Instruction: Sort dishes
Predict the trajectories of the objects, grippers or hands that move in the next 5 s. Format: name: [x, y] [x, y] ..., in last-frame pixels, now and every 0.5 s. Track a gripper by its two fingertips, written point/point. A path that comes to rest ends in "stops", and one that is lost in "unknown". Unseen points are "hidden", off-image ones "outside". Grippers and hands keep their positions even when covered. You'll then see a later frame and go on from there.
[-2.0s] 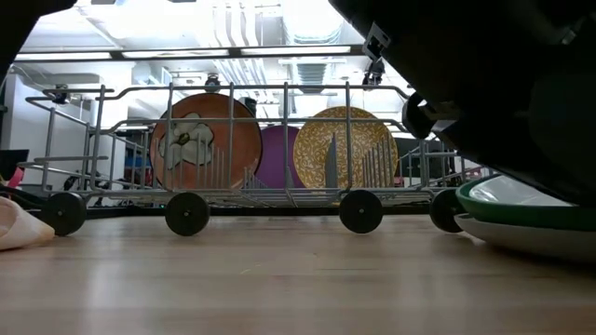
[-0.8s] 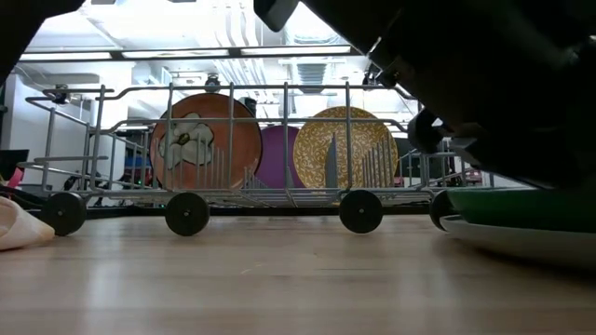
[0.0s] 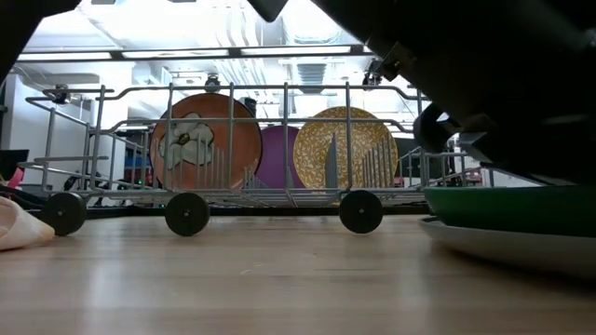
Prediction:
white plate: hidden hidden hidden [570, 114] [566, 105] [562, 96] [559, 87] [561, 82] [556, 70] [544, 64] [548, 57]
green plate: [551, 208] [552, 200] [553, 191] [554, 182] [551, 190] [548, 197] [545, 205] stops
robot's left gripper: outside outside outside outside outside [475, 8]/outside outside outside [456, 45]/[504, 17] [470, 35]/[485, 26] [488, 9]/[503, 1]
robot's right gripper: outside outside outside [581, 105]/[581, 105] [569, 69]/[568, 69] [540, 57]/[540, 57] [539, 53]/[539, 54] [536, 51]/[536, 51] [526, 12]/[526, 12] [526, 6]/[523, 7] outside

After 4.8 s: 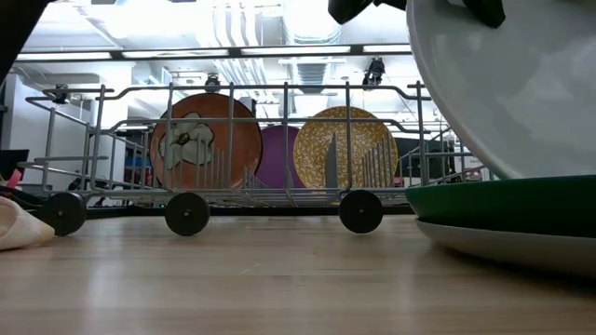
white plate: [544, 60] [553, 52] [577, 38] [567, 15] [461, 2] [408, 25] [372, 57] [360, 77] [356, 73] [350, 97] [346, 122]
robot's left gripper: [476, 24]/[492, 15] [493, 5]/outside [494, 1]/outside outside outside outside outside outside outside stops
robot's right gripper: outside outside/[594, 19] outside outside/[590, 5] outside outside [380, 36]/[381, 36] [374, 59]/[375, 58] [371, 53]/[372, 53] [364, 77]/[364, 77] [358, 102]/[358, 102]

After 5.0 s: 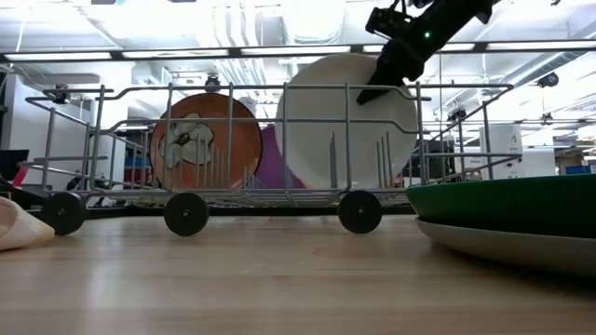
robot's right gripper: [358, 102]/[358, 102] [352, 96]/[355, 96] [348, 72]/[351, 73] [348, 63]/[350, 64] [355, 49]/[358, 50] [402, 13]/[403, 17] [472, 26]/[469, 33] [557, 101]/[550, 109] [583, 147]/[572, 157] [587, 192]/[573, 197] [578, 219]/[570, 219]

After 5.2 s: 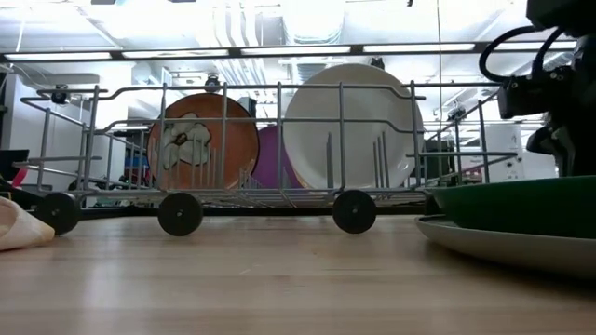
green plate: [555, 206] [574, 198] [588, 141] [564, 38] [548, 0] hidden [238, 6] [168, 20] [145, 45] [140, 55] [134, 74]
grey plate: [546, 244] [559, 242] [571, 241] stops
robot's right gripper: [574, 210]/[573, 210] [590, 184]/[590, 184] outside [536, 15]/[536, 15] outside outside outside outside outside outside [183, 3]/[183, 3]

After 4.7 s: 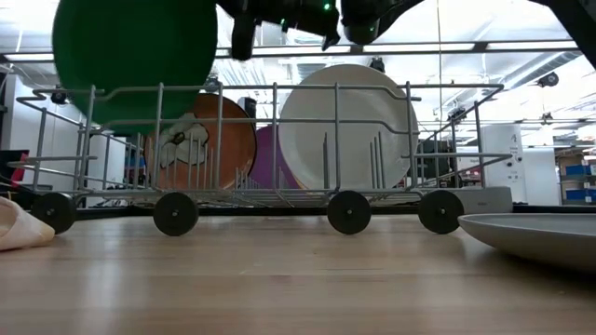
green plate: [135, 53] [134, 87] [132, 108] [133, 96] [135, 82] [135, 107] [133, 112] stops
robot's right gripper: outside [178, 19]/[178, 19] [173, 35]/[174, 29] [171, 11]/outside [167, 7]/outside [174, 38]/[183, 34] [182, 60]/[197, 60] [194, 73]/[207, 72] [248, 38]/[253, 40] [341, 7]/[333, 25] [395, 23]/[388, 40]

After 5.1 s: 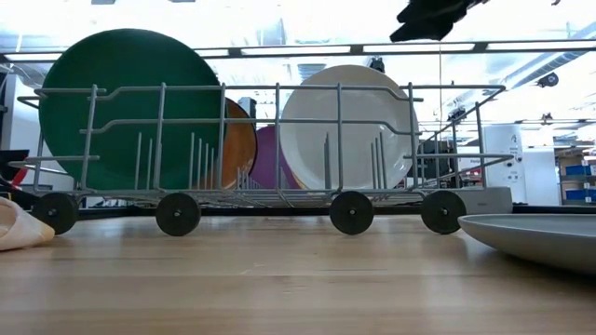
robot's left gripper: outside outside [165, 4]/[168, 4] [165, 13]/[168, 15] [170, 24]/[172, 28] [166, 30]/[167, 33] [166, 30]/[168, 34] outside outside outside outside
robot's right gripper: [398, 22]/[391, 40] [400, 30]/[393, 46] [401, 29]/[394, 46] [401, 29]/[394, 46] [402, 31]/[394, 48] [402, 34]/[394, 50] [402, 34]/[394, 50] [425, 28]/[420, 44] [496, 44]/[484, 70] [592, 17]/[560, 56] outside

